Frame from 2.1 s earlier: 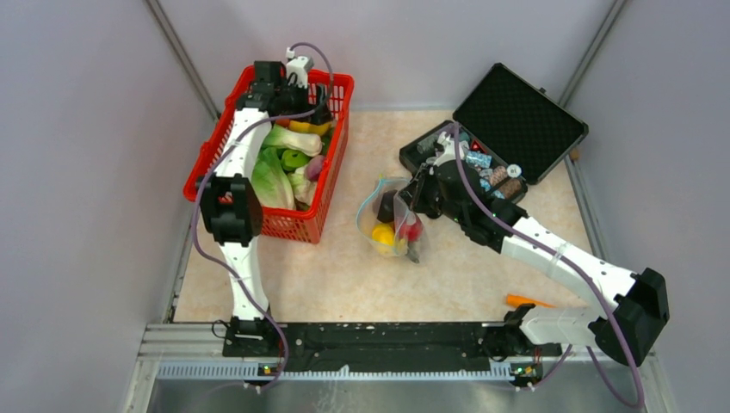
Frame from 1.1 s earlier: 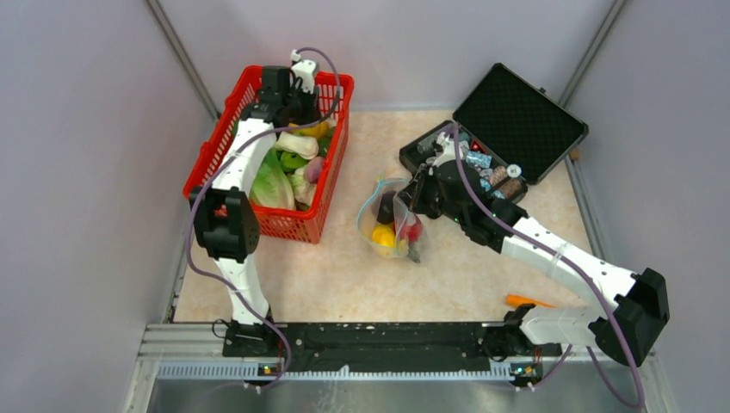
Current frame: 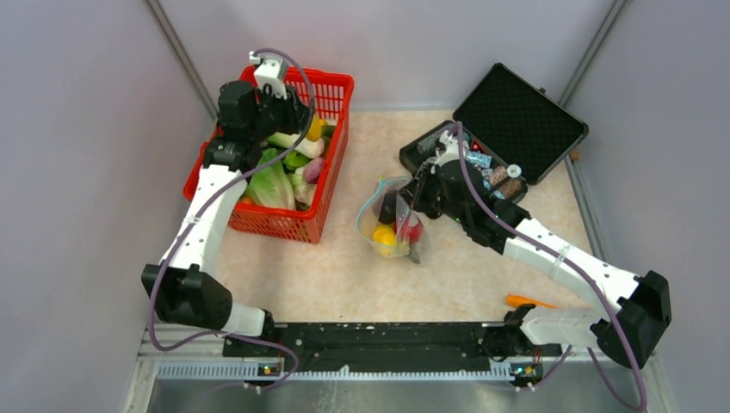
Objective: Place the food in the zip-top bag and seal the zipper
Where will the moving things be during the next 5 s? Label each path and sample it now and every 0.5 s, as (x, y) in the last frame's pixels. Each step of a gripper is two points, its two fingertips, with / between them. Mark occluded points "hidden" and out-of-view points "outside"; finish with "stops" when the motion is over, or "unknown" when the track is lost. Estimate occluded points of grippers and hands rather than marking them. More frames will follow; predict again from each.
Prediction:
yellow squash: (311, 128) (326, 140) (358, 195) (375, 215) (384, 226) (388, 234) stops
green lettuce head: (269, 184) (267, 181) (263, 179) (262, 178) (261, 178) (261, 178) (261, 178) (261, 178) (264, 178) (275, 181) (286, 181)
yellow lemon: (383, 235) (383, 235) (382, 235) (384, 237) (386, 239) (389, 243) (393, 244) stops
robot's left gripper: (303, 108)/(312, 110) (315, 123)/(321, 126) (347, 180)/(350, 184) (376, 201)/(381, 205) (391, 210)/(396, 216) (386, 208)/(398, 225) (374, 195)/(390, 220) (307, 160)/(341, 171) (247, 177)/(281, 168) (249, 183)/(277, 169) (292, 151)/(309, 146)

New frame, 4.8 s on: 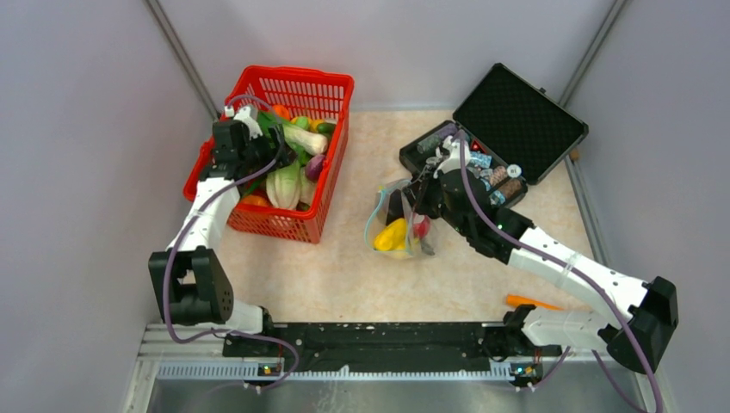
green chili pepper: hidden hidden hidden (266, 148) (266, 148) (266, 148) (265, 148) (265, 147) (299, 153) (346, 161) (364, 189)
long green cucumber: hidden (249, 183) (241, 179) (238, 175) stops
green lettuce head: (283, 183) (288, 180) (273, 183) (268, 182) stops
robot's left gripper: (278, 162)/(298, 154) (302, 156)/(323, 157) (261, 137)/(293, 140) (223, 108)/(254, 114) (246, 134)/(270, 144) (250, 146)/(272, 158) (263, 156)/(269, 160) (260, 137)/(267, 141) (288, 129)/(294, 133) (343, 167)/(346, 174) (352, 194)/(357, 198)

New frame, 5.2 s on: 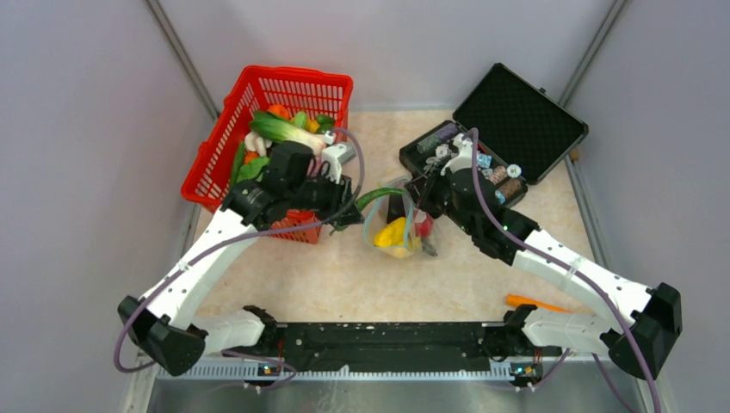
clear zip-top bag: (400, 219) (400, 219) (400, 219) (400, 219) (400, 219) (399, 217) (391, 227) (377, 243) (371, 252) stops
yellow squash: (390, 233) (390, 233) (390, 233) (390, 233) (392, 231) (392, 230) (380, 242) (360, 260) (337, 275) stops
green chili pepper: (367, 201) (356, 209) (378, 202) (384, 201) (391, 216) (392, 215) (375, 230) (346, 256) (316, 281) (309, 289) (307, 292)
dark purple eggplant: (397, 206) (397, 206) (397, 206) (397, 206) (399, 204) (400, 202) (390, 208) (374, 217) (363, 225) stops
round red fruit: (423, 226) (423, 226) (424, 225) (424, 225) (425, 225) (425, 225) (415, 228) (399, 234) (386, 240) stops
yellow lemon: (398, 244) (398, 244) (398, 244) (398, 244) (398, 244) (398, 244) (394, 252) (387, 264) (381, 273) stops
grey toy fish: (428, 242) (428, 242) (428, 242) (428, 242) (428, 242) (428, 242) (423, 238) (415, 233) stops
robot's left gripper: (357, 215)/(363, 219) (344, 224)/(352, 227) (368, 207)/(376, 211) (371, 207)/(380, 211) (375, 207)/(397, 217) (340, 180)/(375, 193) (238, 149)/(273, 140) (225, 145)/(254, 135) (228, 162)/(254, 158) (232, 149)/(261, 143) (252, 204)/(279, 202)
robot's right gripper: (406, 183)/(407, 184) (406, 183)/(407, 183) (406, 183)/(407, 183) (406, 183)/(407, 183) (408, 181)/(409, 181) (413, 182)/(414, 182) (412, 182)/(414, 182) (414, 182)/(415, 182) (414, 183)/(416, 183) (355, 253)/(372, 242) (330, 285)/(344, 269)

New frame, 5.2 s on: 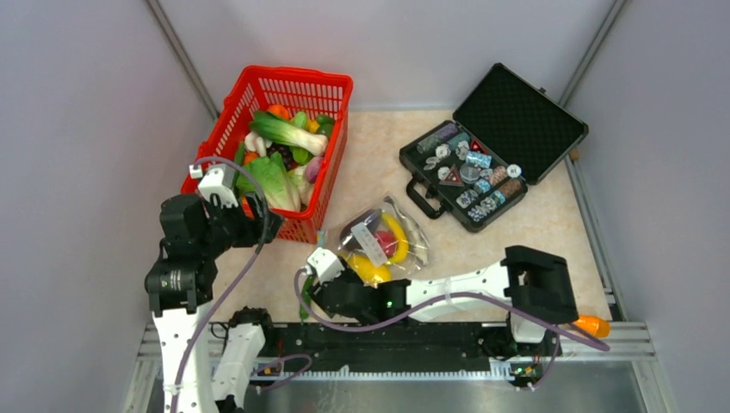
clear zip-top bag: (374, 248) (374, 247) (374, 246) (378, 244) (381, 242) (382, 237) (414, 222) (439, 215) (438, 222) stops
yellow squash: (336, 273) (337, 271) (340, 268) (344, 270) (348, 268) (354, 263) (395, 236) (426, 222) (422, 233) stops
green chili pepper: (307, 293) (306, 296) (306, 296) (308, 292) (309, 291) (310, 294) (310, 294) (310, 294) (310, 294) (310, 294) (327, 268)
green lettuce head: (267, 181) (267, 181) (267, 181) (267, 181) (271, 178) (279, 172) stops
dark purple eggplant: (362, 228) (362, 228) (362, 228) (364, 226) (367, 228) (369, 230) (409, 207) (437, 198) (433, 206) stops
round red fruit: (384, 243) (384, 243) (384, 243) (387, 240) hidden hidden (427, 227) (445, 221) stops
yellow lemon: (378, 274) (377, 274) (377, 272) hidden hidden (394, 264) (420, 247) (441, 242) (441, 248) stops
grey toy fish: (412, 233) (412, 233) (412, 233) (413, 229) hidden hidden hidden (457, 242) stops
robot's left gripper: (257, 219)/(282, 216) (258, 245)/(281, 235) (259, 254)/(282, 241) (273, 261)/(291, 248) (290, 265)/(312, 256) (289, 247)/(315, 244) (310, 236)/(330, 244) (322, 238)/(340, 251) (329, 250)/(343, 270) (316, 266)/(327, 286) (318, 280)/(324, 293)
robot's right gripper: (319, 293)/(333, 277) (328, 283)/(343, 269) (331, 271)/(338, 266) (340, 256)/(340, 255) (358, 243)/(358, 243) (373, 227)/(373, 227) (423, 191)/(423, 191) (452, 192)/(452, 192) stops

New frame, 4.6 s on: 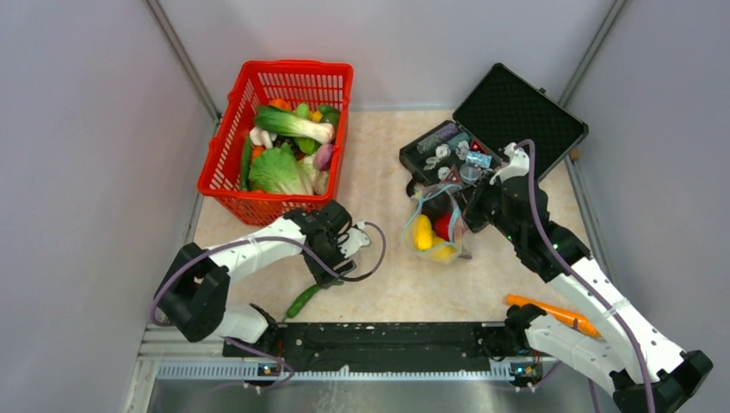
clear zip-top bag: (437, 222) (436, 223) (436, 223) (436, 224) (436, 224) (432, 223) (424, 223) (417, 222) stops
yellow squash: (423, 233) (422, 233) (421, 233) (421, 233) (420, 235) (415, 236) (406, 237) stops
green chili pepper: (310, 294) (331, 262) (352, 229) (392, 207) (423, 213) (426, 226) (421, 233) (417, 240) stops
green lettuce head: (279, 172) (279, 172) (279, 172) (279, 172) (279, 172) (279, 172) (279, 172) (279, 172) (279, 172) (296, 174) (305, 175)
dark purple eggplant: (436, 206) (435, 206) (434, 206) (433, 206) (433, 206) (428, 207) (419, 208) (412, 209) stops
round red fruit: (446, 226) (446, 226) (445, 227) (445, 227) (446, 226) (441, 225) (430, 224) (421, 223) (419, 224) (436, 222) (426, 222)
yellow lemon: (441, 249) (441, 249) (440, 250) (440, 250) (440, 251) (436, 251) (429, 251) (423, 251) stops
grey toy fish: (461, 245) (461, 245) (461, 245) (461, 245) (461, 245) (457, 244) (450, 241) (443, 239) (439, 242) (451, 240) (444, 240)
robot's left gripper: (317, 267)/(328, 287) (320, 284)/(322, 289) (352, 239)/(353, 241) (394, 181)/(395, 182) (425, 189)/(427, 192) (417, 182)/(438, 211) (298, 134)/(337, 148) (226, 146)/(263, 142) (232, 168)/(263, 165) (281, 163)/(301, 161) (308, 152)/(330, 155)
robot's right gripper: (454, 192)/(454, 192) (454, 192)/(454, 192) (451, 192)/(451, 192) (448, 192)/(448, 192) (448, 192)/(448, 192) (449, 192)/(449, 192) (433, 185)/(433, 185) stops

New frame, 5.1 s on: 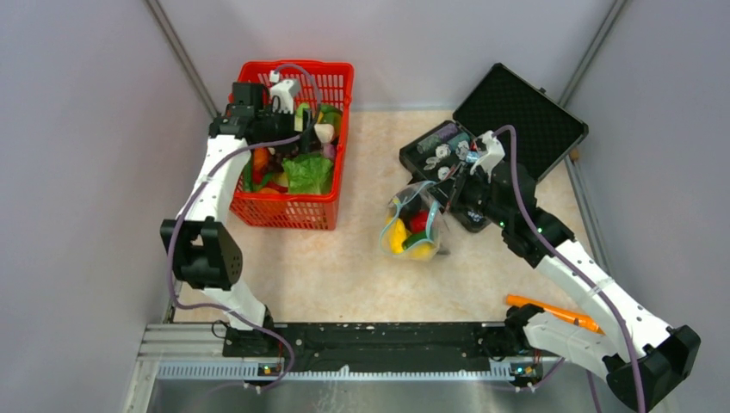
yellow squash: (397, 236) (403, 234) (400, 234) (400, 234) (400, 234) (399, 234) (397, 233) (395, 233) (390, 230) (384, 226) (387, 218)
green chili pepper: (415, 238) (415, 238) (415, 238) (415, 238) (415, 238) (414, 238) (411, 238) (408, 237) (403, 235) (400, 231) (407, 227)
long green cucumber: (249, 164) (249, 164) (249, 164) (249, 164) (250, 164) (265, 165) (306, 168) (347, 171) (380, 178) (402, 190) (394, 206)
round red fruit: (420, 222) (425, 222) (423, 222) (423, 222) (423, 222) (423, 222) (421, 222) (419, 222) (416, 218) (412, 212) (409, 204)
yellow lemon: (420, 250) (424, 249) (422, 249) (422, 249) (422, 249) (421, 249) (419, 249) (416, 249) (411, 246) (406, 242) (408, 235)
robot's left gripper: (298, 144)/(322, 147) (256, 144)/(283, 143) (241, 165)/(264, 161) (247, 173)/(254, 172) (241, 154)/(249, 152) (245, 139)/(253, 137) (290, 125)/(296, 126) (352, 151)/(356, 155) (400, 176)/(402, 183) (414, 177)/(418, 184) (401, 179)/(422, 207)
robot's right gripper: (428, 188)/(428, 188) (427, 188)/(427, 188) (427, 188)/(427, 188) (427, 188)/(427, 188) (427, 188)/(427, 188) (426, 187)/(426, 187) (424, 186)/(424, 186) (421, 186)/(421, 186) (417, 181)/(417, 181) (412, 176)/(412, 176) (412, 173)/(412, 174)

